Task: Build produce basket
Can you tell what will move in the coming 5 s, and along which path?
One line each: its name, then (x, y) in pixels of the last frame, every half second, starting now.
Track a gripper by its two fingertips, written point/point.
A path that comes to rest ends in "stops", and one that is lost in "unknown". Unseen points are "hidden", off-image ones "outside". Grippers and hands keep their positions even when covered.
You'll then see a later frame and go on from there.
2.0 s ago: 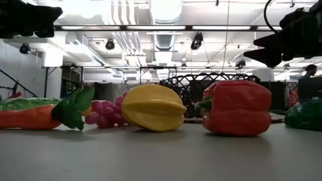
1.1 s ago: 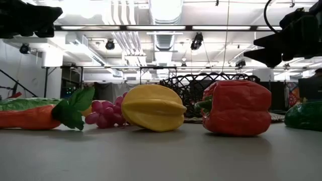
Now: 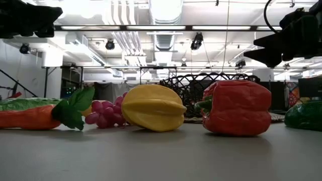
robot's left gripper: (62, 16)/(62, 16) (62, 16)/(62, 16) (62, 16)/(62, 16) (62, 16)/(62, 16) outside outside outside outside (118, 28)/(118, 28) (111, 84)/(111, 84) (104, 99)/(105, 100)
robot's right gripper: (254, 51)/(245, 60) (254, 51)/(245, 60) (254, 51)/(245, 60) (254, 48)/(246, 61) (253, 44)/(245, 59) (253, 39)/(245, 55) (246, 46)/(246, 59) (245, 44)/(246, 57) (246, 32)/(246, 44) (246, 33)/(246, 45) (246, 39)/(246, 50)

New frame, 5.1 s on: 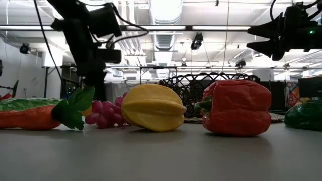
yellow mango: (91, 109) (91, 109) (121, 70) (154, 27) (164, 20) (167, 15) (159, 14) (153, 18) (149, 22) (148, 23) (153, 30)
robot's left gripper: (103, 101)/(104, 103) (99, 114)/(98, 119) (112, 101)/(113, 102) (159, 31)/(162, 26) (176, 26)/(179, 20) (173, 19)/(175, 13) (163, 12)/(167, 10) (152, 18)/(158, 24) (149, 19)/(155, 27) (148, 21)/(154, 29) (148, 19)/(157, 29)
robot's right gripper: (246, 39)/(246, 50) (246, 40)/(246, 50) (246, 40)/(246, 51) (247, 38)/(244, 49) (249, 15)/(239, 32) outside/(226, 13) outside/(196, 8) outside/(171, 13) (154, 4)/(160, 21) (145, 20)/(154, 29) (149, 24)/(155, 31)

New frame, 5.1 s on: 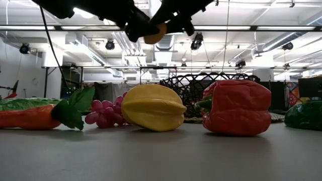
yellow mango: (154, 32) (189, 47) (198, 81) (191, 104) stops
robot's left gripper: (149, 19)/(157, 30) (139, 10)/(148, 20) (127, 10)/(135, 19) (124, 10)/(132, 17) (124, 10)/(132, 17) (124, 9)/(133, 15) (130, 18)/(134, 11) (124, 55)/(127, 44) (116, 87)/(117, 89) (121, 103)/(125, 107) (123, 113)/(126, 117)
robot's right gripper: (154, 26)/(160, 32) (185, 46)/(191, 49) (192, 79)/(198, 80) (191, 98)/(198, 99) (190, 98)/(201, 98) (191, 80)/(202, 81) (204, 45)/(211, 51) (222, 19)/(214, 33) (238, 17)/(221, 31) stops

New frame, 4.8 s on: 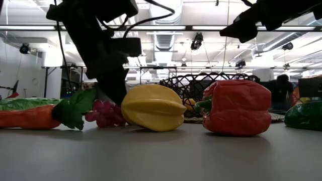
bunch of purple grapes: (114, 111) (117, 110) (123, 93) (143, 54) (162, 17) (160, 8) (153, 10) (153, 10) (159, 15) (166, 21) (173, 27)
robot's left gripper: (123, 106)/(127, 110) (124, 113)/(126, 115) (128, 92)/(129, 93) (137, 40)/(138, 39) (158, 0)/outside outside outside outside outside outside outside
robot's right gripper: (240, 16)/(222, 31) (240, 16)/(222, 31) (239, 17)/(222, 31) (229, 8)/(213, 21) outside outside/(184, 1) outside/(169, 11) outside/(166, 10) (166, 3)/(165, 5) (167, 4)/(167, 5) (175, 15)/(175, 16)

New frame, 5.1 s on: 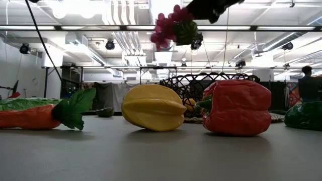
bunch of purple grapes: (174, 29) (211, 49) (216, 77) hidden hidden hidden hidden hidden hidden hidden hidden
robot's left gripper: outside outside outside outside outside outside (126, 6)/outside (127, 28)/(134, 22) (127, 33)/(135, 22) (129, 59)/(139, 53) (127, 77)/(137, 74)
robot's right gripper: (180, 18)/(180, 18) (211, 40)/(210, 40) (215, 65)/(215, 65) (217, 89)/(217, 89) (216, 86)/(218, 86) (215, 75)/(219, 76) (211, 43)/(214, 48) (212, 27)/(206, 35) (220, 27)/(214, 33) (230, 31)/(223, 37) (231, 33)/(223, 39)

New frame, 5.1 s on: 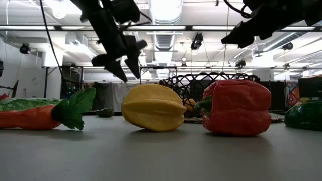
green lime: hidden hidden hidden hidden hidden hidden (139, 33) (150, 12) (161, 10) (166, 9) (166, 7)
robot's left gripper: (127, 81)/(138, 78) (126, 92)/(136, 91) (125, 93)/(139, 92) (130, 103)/(144, 103) (130, 104)/(140, 105) (131, 82)/(140, 83) (135, 21)/(144, 18) (142, 12)/(148, 5) (155, 10)/(161, 2) (158, 7)/outside (159, 4)/outside
robot's right gripper: (231, 33)/(223, 39) (231, 33)/(223, 39) (231, 33)/(223, 39) (231, 34)/(224, 40) (231, 34)/(223, 40) (230, 32)/(223, 38) (228, 27)/(221, 34) (226, 15)/(220, 25) outside/(194, 7) outside/(175, 9) outside/(171, 11)

